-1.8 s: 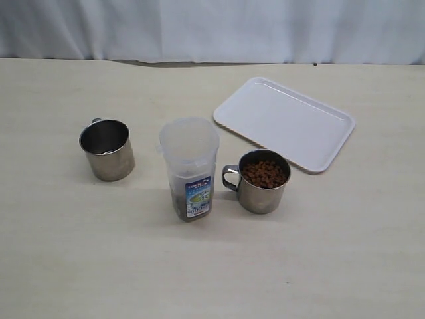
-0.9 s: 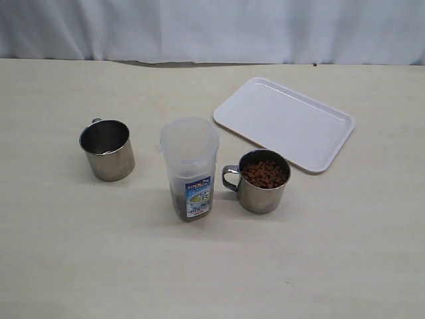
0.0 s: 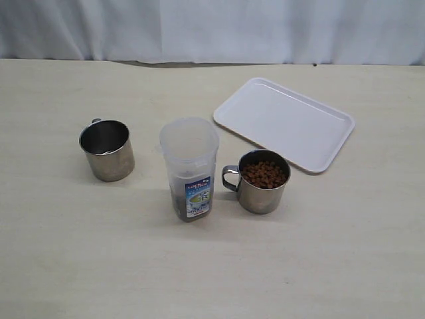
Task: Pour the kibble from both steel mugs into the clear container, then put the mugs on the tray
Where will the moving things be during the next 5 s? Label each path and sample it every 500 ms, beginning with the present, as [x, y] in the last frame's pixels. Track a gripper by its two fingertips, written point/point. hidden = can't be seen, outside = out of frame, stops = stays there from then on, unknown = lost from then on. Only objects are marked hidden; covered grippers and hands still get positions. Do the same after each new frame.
robot's right gripper: outside outside outside outside [422, 128]/outside [312, 216]/[315, 215] [305, 206]/[311, 204] [280, 205]/[288, 201] [260, 204]/[295, 190] [257, 196]/[291, 178] [264, 194]/[299, 176]

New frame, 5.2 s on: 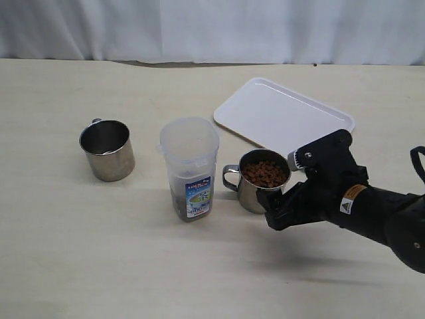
robot's right gripper: [265, 193]/[300, 175] [270, 196]/[304, 175] [271, 222]/[301, 195] [267, 215]/[298, 188] [283, 205]/[315, 178] [277, 218]/[305, 191] [270, 211]/[296, 183] [256, 211]/[279, 181] [249, 193]/[271, 166] [245, 190]/[267, 165] [244, 183]/[266, 159]

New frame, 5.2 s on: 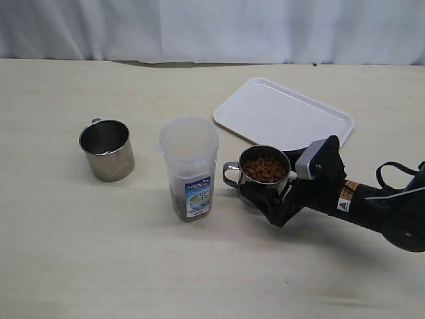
steel mug: [262, 177] [271, 158] [287, 129] [275, 92] [256, 67] [246, 69] [248, 75] [251, 80] [243, 62] [254, 69] [258, 70]
robot's right gripper: [244, 183]/[266, 159] [245, 180]/[265, 159] [263, 138]/[288, 119] [272, 96]/[302, 73] [234, 97]/[264, 63] [229, 88]/[257, 54] [230, 89]/[260, 55] [233, 100]/[262, 68] [226, 79]/[258, 46] [263, 72]/[298, 38] [245, 94]/[274, 56]

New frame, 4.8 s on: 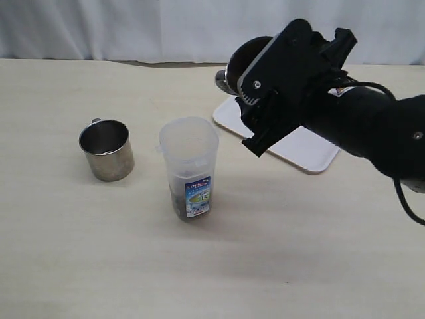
steel mug: [260, 72] [254, 69] [249, 65] [239, 66] [228, 69] [221, 72] [220, 77] [218, 82] [218, 84] [217, 83] [216, 78]
robot's right gripper: [245, 94]/[275, 57] [248, 89]/[277, 50] [236, 83]/[259, 42] [232, 80]/[251, 36] [222, 91]/[238, 46] [213, 97]/[224, 51] [215, 100]/[221, 53] [214, 104]/[215, 58] [216, 104]/[212, 59] [216, 102]/[211, 57] [216, 96]/[210, 50]

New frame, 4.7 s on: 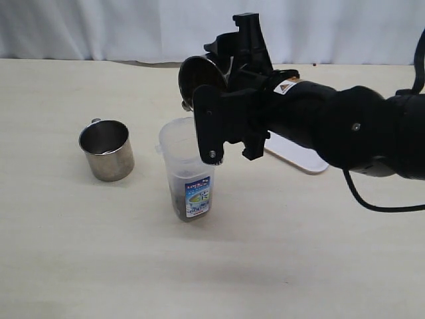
steel mug: [216, 81] [216, 76] [213, 72] [211, 70] [208, 68] [206, 65] [204, 62] [203, 59] [201, 54] [199, 50] [198, 46]
robot's right gripper: [216, 100]/[211, 55] [216, 94]/[210, 48] [215, 90]/[206, 45] [213, 88]/[203, 44] [210, 83]/[198, 39] [211, 79]/[198, 35] [209, 77]/[194, 33] [208, 71]/[193, 27] [205, 63]/[189, 19] [204, 61]/[188, 18] [203, 58]/[185, 15]

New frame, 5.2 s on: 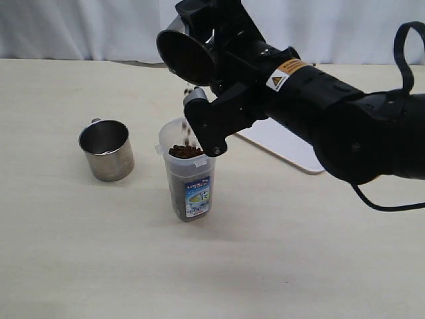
steel mug: [198, 45] [195, 39] [195, 35] [194, 35] [193, 34] [196, 37] [200, 46] [198, 50] [198, 55] [199, 60] [198, 67]
robot's right gripper: [203, 55]/[185, 11] [200, 52]/[181, 9] [199, 44]/[181, 0] [200, 44]/[181, 0] [198, 44]/[179, 0] [201, 44]/[182, 1] [202, 53]/[182, 13] [195, 72]/[174, 39] [194, 67]/[174, 34] [200, 77]/[181, 45] [196, 70]/[176, 40]

